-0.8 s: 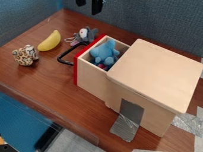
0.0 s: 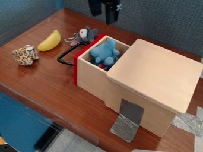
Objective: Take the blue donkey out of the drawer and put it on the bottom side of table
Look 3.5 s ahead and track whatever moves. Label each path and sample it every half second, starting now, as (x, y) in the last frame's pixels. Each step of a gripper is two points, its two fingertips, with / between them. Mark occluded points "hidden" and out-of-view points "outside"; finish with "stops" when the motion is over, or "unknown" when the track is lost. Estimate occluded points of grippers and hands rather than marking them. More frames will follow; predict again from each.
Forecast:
blue plush donkey: (105, 55) (105, 55) (105, 55) (105, 51) (103, 33) (67, 40) (45, 57) (34, 74)
black robot gripper: (96, 15)/(111, 23) (106, 31)/(120, 43) (104, 40)/(114, 51) (105, 38)/(112, 45) (99, 20)/(105, 24) (61, 26)/(66, 30) (39, 45)/(44, 49) (28, 63)/(34, 66)

